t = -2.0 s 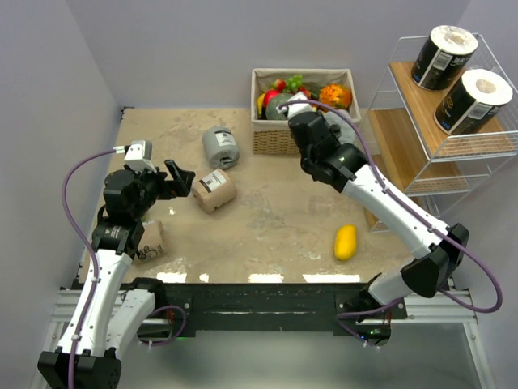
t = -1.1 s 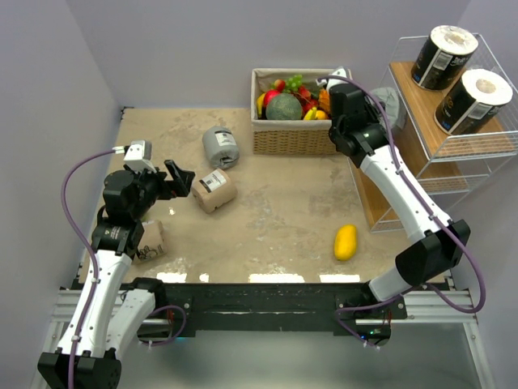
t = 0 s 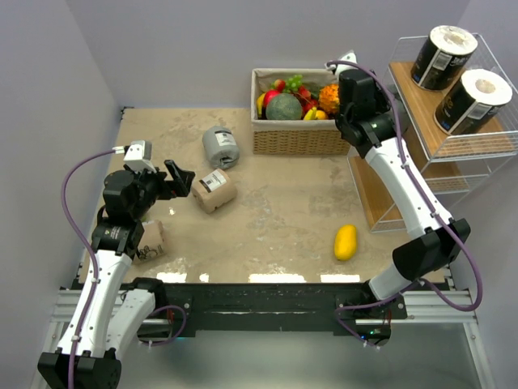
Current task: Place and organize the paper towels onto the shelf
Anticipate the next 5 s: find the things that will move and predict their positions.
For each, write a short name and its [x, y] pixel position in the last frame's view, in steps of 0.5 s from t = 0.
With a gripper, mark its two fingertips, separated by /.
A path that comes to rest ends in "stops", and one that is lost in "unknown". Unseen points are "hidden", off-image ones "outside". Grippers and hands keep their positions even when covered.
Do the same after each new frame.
gray wrapped paper roll: [392, 113] [391, 112] [404, 121] stops
brown wrapped paper roll: [214, 190] [214, 190] [214, 190] [214, 190] [214, 190] [214, 190] [214, 190] [214, 190] [213, 190] [212, 190] [250, 183]
robot's left gripper: [166, 173]/[193, 172] [166, 173]/[193, 172] [166, 173]/[193, 172] [166, 173]/[193, 172] [166, 174]/[193, 172] [184, 199]/[205, 194] [188, 199]/[205, 192] [182, 201]/[199, 193] [180, 200]/[197, 192] [173, 189]/[191, 180] [153, 163]/[176, 155]
robot's right gripper: [373, 102]/[386, 96] [363, 108]/[372, 102] [383, 113]/[391, 109] [328, 112]/[341, 106] [256, 155]/[278, 145] [234, 176]/[252, 168] [220, 181]/[236, 173] [218, 184]/[233, 178] [214, 186]/[223, 182] [218, 187]/[222, 184] [251, 180]/[258, 177]

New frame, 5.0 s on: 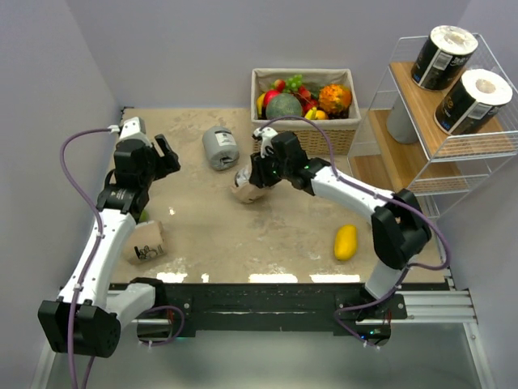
brown wrapped paper roll: [250, 183] [293, 197] [294, 197] [294, 197] [306, 191] hidden hidden hidden hidden [373, 162] [373, 162]
robot's right gripper: [251, 180]/[258, 177] [284, 194]/[296, 188] [277, 192]/[293, 183] [280, 193]/[295, 184] [289, 193]/[297, 187] [338, 171]/[347, 167] [356, 158]/[364, 154] [357, 157]/[370, 152] [360, 151]/[371, 146] [349, 152]/[356, 149] [356, 161]/[363, 157]

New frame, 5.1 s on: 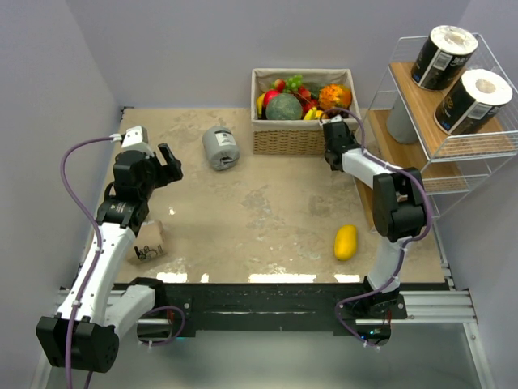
brown wrapped paper roll: [145, 242] [145, 242] [145, 242] [145, 242] [145, 242] [146, 243] [154, 240] [187, 220] [253, 197] [267, 207] [267, 207]
robot's left gripper: [154, 168]/[179, 162] [127, 193]/[150, 175] [106, 230]/[120, 204] [105, 240]/[117, 213] [112, 245]/[124, 219] [118, 247]/[131, 222] [117, 243]/[130, 219] [115, 197]/[137, 177] [151, 198]/[176, 189] [156, 194]/[181, 188] [156, 194]/[183, 188]
robot's right gripper: [357, 160]/[363, 156] [314, 143]/[331, 138] [215, 187]/[232, 182] [169, 228]/[183, 224] [155, 241]/[167, 236] [151, 244]/[159, 240] [157, 246]/[161, 244] [189, 226]/[194, 222] [239, 203]/[246, 196] [253, 207]/[265, 195] [255, 201]/[268, 189]

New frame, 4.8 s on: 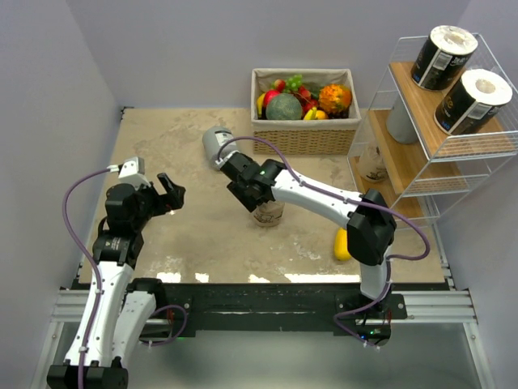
brown wrapped paper roll: [267, 207] [267, 207] [283, 199] [330, 186] [366, 191] [381, 193] stops
robot's right gripper: [254, 202]/[267, 190] [255, 206]/[265, 197] [264, 202]/[271, 196] [318, 179]/[325, 174] [348, 187]/[356, 183] [367, 189]/[374, 186] [370, 187]/[381, 183] [371, 184]/[383, 179] [364, 177]/[376, 173] [367, 186]/[374, 183] [347, 178]/[356, 175]

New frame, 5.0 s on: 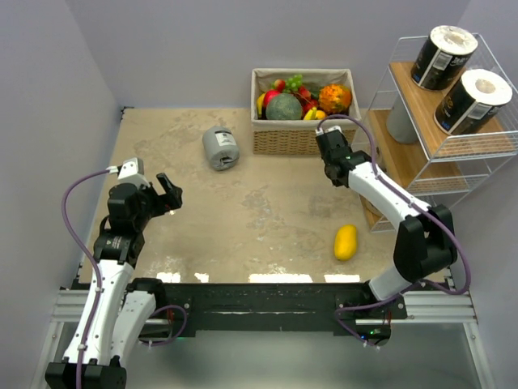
gray wrapped paper roll: [220, 148] [220, 148] [220, 148] [220, 148] [220, 148] [220, 148] [222, 151] [230, 167] [238, 182] [237, 195] [236, 198]
robot's left gripper: [153, 196]/[180, 189] [154, 196]/[181, 189] [157, 193]/[182, 186] [179, 149]/[208, 150] [199, 151]/[224, 160] [204, 144]/[227, 153] [207, 144]/[222, 150] [208, 148]/[219, 151] [219, 167]/[230, 167] [220, 182]/[241, 182] [165, 162]/[193, 156]
robot's right gripper: [343, 177]/[353, 174] [296, 173]/[320, 167] [284, 171]/[311, 164] [284, 169]/[310, 161] [284, 169]/[309, 159] [285, 169]/[311, 159] [285, 167]/[311, 157] [288, 168]/[314, 157] [297, 169]/[325, 159] [298, 177]/[326, 168] [273, 186]/[298, 178]

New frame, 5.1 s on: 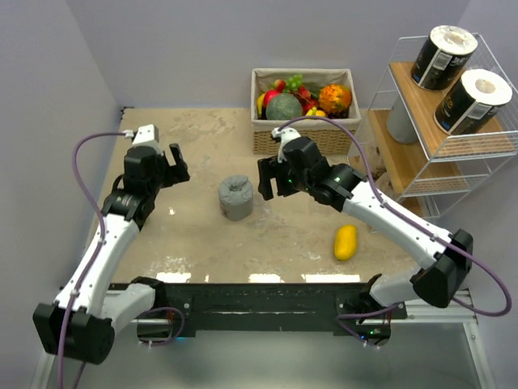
gray wrapped paper roll: [236, 198] [236, 198] [236, 198] [238, 197] [250, 190] [297, 164] [358, 137] [390, 135] [399, 138] hidden hidden
robot's left gripper: [156, 170]/[185, 165] [133, 175]/[162, 166] [126, 179]/[156, 167] stops
robot's right gripper: [259, 189]/[283, 181] [220, 197]/[238, 188] [217, 194]/[232, 186] [222, 200]/[234, 193] [232, 198]/[240, 192] [276, 166]/[285, 159] [342, 138]/[353, 133] [370, 141]/[382, 137] [378, 141]/[392, 136] [388, 139]/[405, 133] [389, 134]/[409, 128]

